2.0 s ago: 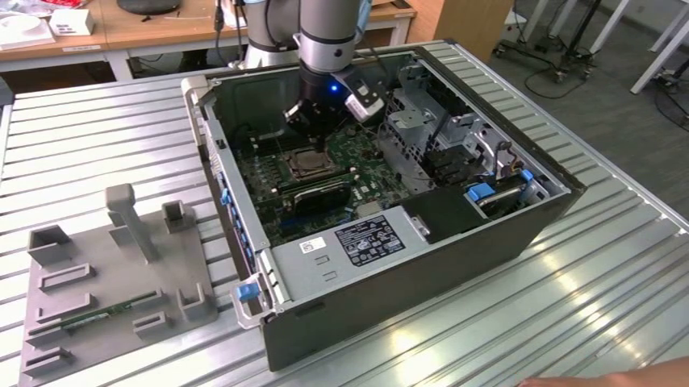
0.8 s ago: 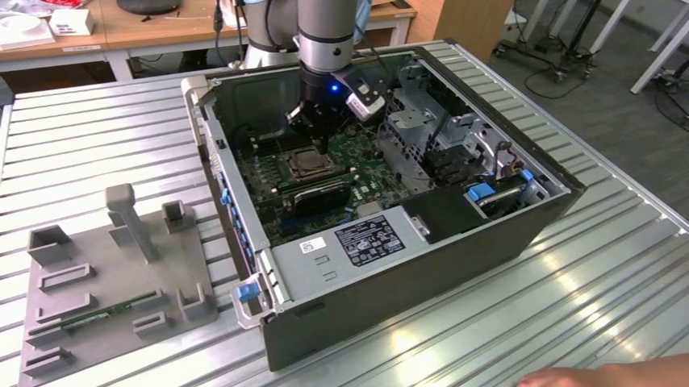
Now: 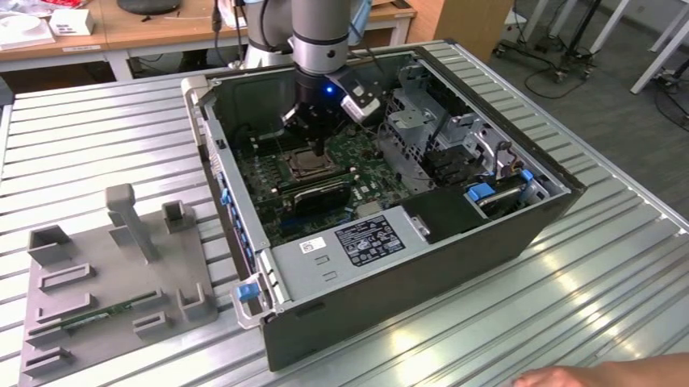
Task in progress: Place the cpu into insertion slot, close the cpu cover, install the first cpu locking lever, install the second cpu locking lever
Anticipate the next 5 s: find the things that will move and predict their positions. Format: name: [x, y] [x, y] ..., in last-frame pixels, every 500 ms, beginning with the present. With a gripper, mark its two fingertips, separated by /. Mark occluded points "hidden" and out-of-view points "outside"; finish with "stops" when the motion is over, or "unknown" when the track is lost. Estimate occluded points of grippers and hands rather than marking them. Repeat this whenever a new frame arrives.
gripper: [319, 154]/[319, 154] [317, 155]/[317, 155] [316, 156]/[316, 156] [315, 156]/[314, 156] [308, 158]/[308, 158] [303, 160]/[303, 160] [303, 160]/[303, 160] [302, 161]/[302, 161] [301, 161]/[301, 161] stops

